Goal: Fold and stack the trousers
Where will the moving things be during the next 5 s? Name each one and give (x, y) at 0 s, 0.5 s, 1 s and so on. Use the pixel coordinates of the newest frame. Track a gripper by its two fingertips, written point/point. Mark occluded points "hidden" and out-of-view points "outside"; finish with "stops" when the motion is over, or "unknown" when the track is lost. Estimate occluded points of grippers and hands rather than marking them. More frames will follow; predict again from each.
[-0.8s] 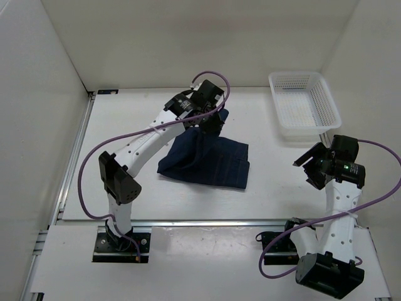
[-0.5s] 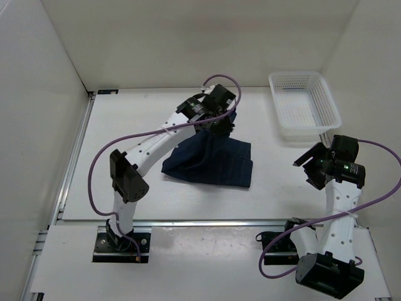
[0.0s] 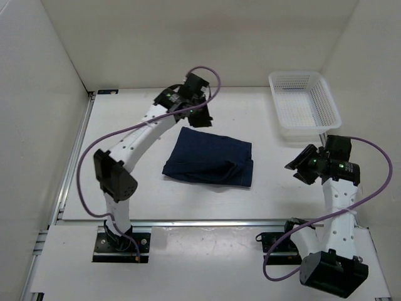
robot's left gripper: (211, 126)/(212, 125) (188, 142)/(192, 141) (186, 139)/(189, 138) (185, 141)/(189, 140) (175, 135)/(178, 134) (172, 139)/(176, 138) (185, 164)/(185, 164) (183, 175)/(183, 175) (187, 155)/(187, 155) (182, 176)/(182, 176) (167, 127)/(180, 125)
robot's right gripper: (287, 166)/(294, 173) (236, 162)/(252, 172) (230, 153)/(244, 166) (229, 165)/(237, 172) (222, 130)/(222, 130) (252, 175)/(267, 181) (240, 158)/(240, 158) (246, 185)/(246, 185) (245, 157)/(245, 157) (251, 172)/(251, 172) (260, 125)/(283, 133)

